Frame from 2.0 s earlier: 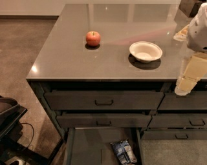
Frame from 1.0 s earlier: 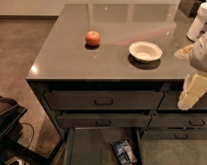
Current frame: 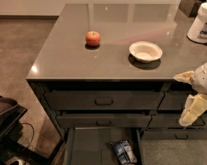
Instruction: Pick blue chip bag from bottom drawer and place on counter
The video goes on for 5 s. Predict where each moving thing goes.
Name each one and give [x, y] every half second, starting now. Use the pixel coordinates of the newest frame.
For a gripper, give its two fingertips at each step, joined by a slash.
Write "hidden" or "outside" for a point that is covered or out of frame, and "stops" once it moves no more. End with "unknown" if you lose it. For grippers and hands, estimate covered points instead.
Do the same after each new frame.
robot gripper with yellow fingers: [174, 78]/[183, 124] [171, 93]/[172, 139] [163, 116]/[157, 159] [159, 122]/[151, 161] [155, 127]/[144, 163] [150, 133]/[138, 164] [144, 140]/[132, 164] [141, 145]/[130, 164] [137, 151]/[126, 164] [134, 153]/[122, 164] [132, 150]/[120, 164]

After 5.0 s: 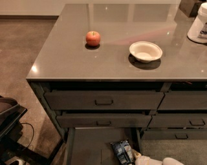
robot gripper with yellow fingers: [132, 150]/[120, 164] [133, 146]/[120, 164] [133, 145]/[118, 164] [135, 143]/[118, 159] [134, 141]/[116, 158] [130, 141]/[113, 158] [130, 141]/[112, 158] [131, 141]/[114, 158] [131, 143]/[114, 159] [131, 144]/[114, 159] [130, 145]/[115, 157]

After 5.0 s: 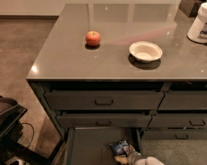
blue chip bag: [123, 153] [120, 154] [120, 155] [120, 155] [122, 157] [128, 158] [138, 157] [140, 155] [145, 151] [150, 146] [152, 143]
robot gripper with yellow fingers: [130, 145]/[115, 157] [124, 148]/[118, 154] [122, 149]/[119, 152] [122, 150]/[120, 152] [124, 152]/[122, 155] [130, 155]/[128, 157] [141, 154]/[138, 156] [143, 152]/[140, 154] [148, 149]/[145, 151] [154, 145]/[151, 147] [157, 142]/[153, 145]

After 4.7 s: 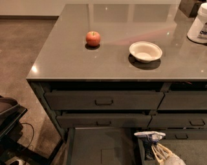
blue chip bag: [152, 145] [153, 142] [157, 135] [157, 131] [158, 127] [157, 119] [153, 100] [143, 79] [132, 67] [124, 60] [115, 54]
robot gripper with yellow fingers: [156, 144]/[152, 146] [158, 142]/[154, 144] [163, 136]/[159, 139] [163, 131]/[159, 135] [164, 127]/[159, 131] [164, 119]/[159, 125] [159, 98]/[154, 105] [150, 75]/[146, 83] [140, 63]/[135, 71] [131, 56]/[127, 64] [122, 49]/[118, 56]

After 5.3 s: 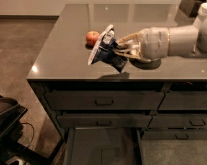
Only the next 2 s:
blue chip bag: [109, 50] [104, 44] [103, 46] [103, 48] [103, 48]
robot gripper with yellow fingers: [115, 43]/[113, 50] [110, 36]/[108, 43] [107, 38]/[105, 45] [105, 40]/[104, 47] [105, 41]/[104, 48]

